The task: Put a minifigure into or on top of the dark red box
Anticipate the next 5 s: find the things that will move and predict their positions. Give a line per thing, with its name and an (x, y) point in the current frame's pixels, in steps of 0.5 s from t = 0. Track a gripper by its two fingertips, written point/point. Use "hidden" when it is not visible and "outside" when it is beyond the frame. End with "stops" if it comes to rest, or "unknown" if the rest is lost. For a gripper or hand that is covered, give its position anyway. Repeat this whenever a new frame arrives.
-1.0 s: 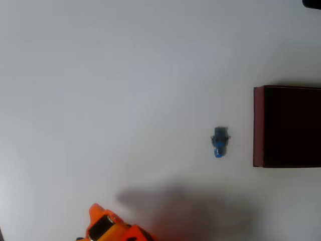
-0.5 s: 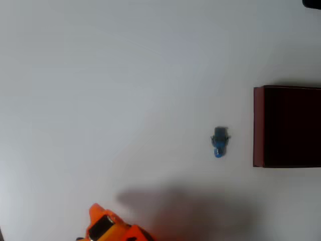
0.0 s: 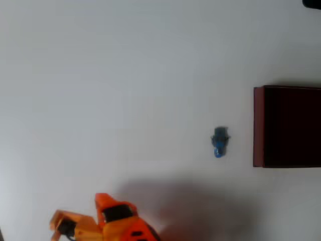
blue and gray minifigure: (220, 142) (220, 142) (220, 142) hidden hidden hidden hidden hidden hidden hidden (297, 146)
orange robot gripper: (97, 194)/(105, 194) (175, 188)/(184, 183) (211, 175)/(226, 173) (213, 162)/(234, 162) (211, 150)/(235, 150) (211, 141)/(231, 142) (243, 145)/(259, 145) (289, 151)/(307, 149) (286, 148)/(309, 142) (192, 176)/(205, 172) (98, 205)/(102, 202)

